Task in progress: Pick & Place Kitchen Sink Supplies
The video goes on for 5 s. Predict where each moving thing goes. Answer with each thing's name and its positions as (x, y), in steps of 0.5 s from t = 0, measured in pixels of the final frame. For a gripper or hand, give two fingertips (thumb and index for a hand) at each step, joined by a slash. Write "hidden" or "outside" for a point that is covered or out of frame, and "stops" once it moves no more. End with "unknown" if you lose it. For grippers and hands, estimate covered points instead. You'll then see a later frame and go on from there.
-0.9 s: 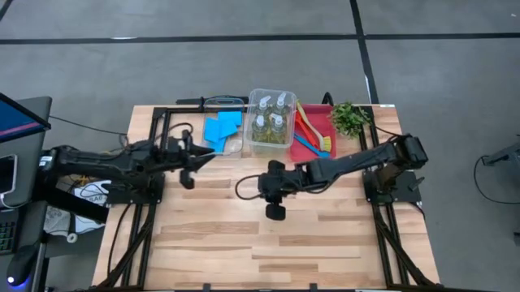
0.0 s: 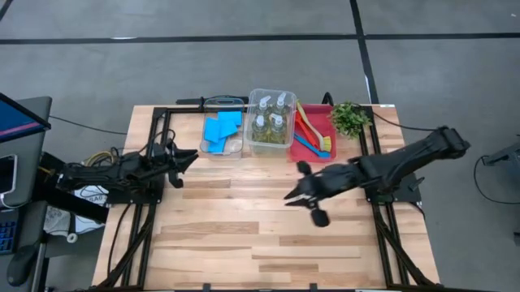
right gripper: (284, 199)/(285, 204) (320, 182)/(322, 188) (331, 178)/(333, 184) stops
hand on the left: outside outside outside outside outside outside outside (26, 275)/(3, 270) (28, 268)/(5, 259) (30, 268)/(9, 257) (32, 268)/(14, 255)
hand on the right: outside outside outside outside outside (184, 268)/(186, 254) (185, 264)/(188, 250) (186, 259)/(191, 246) stops

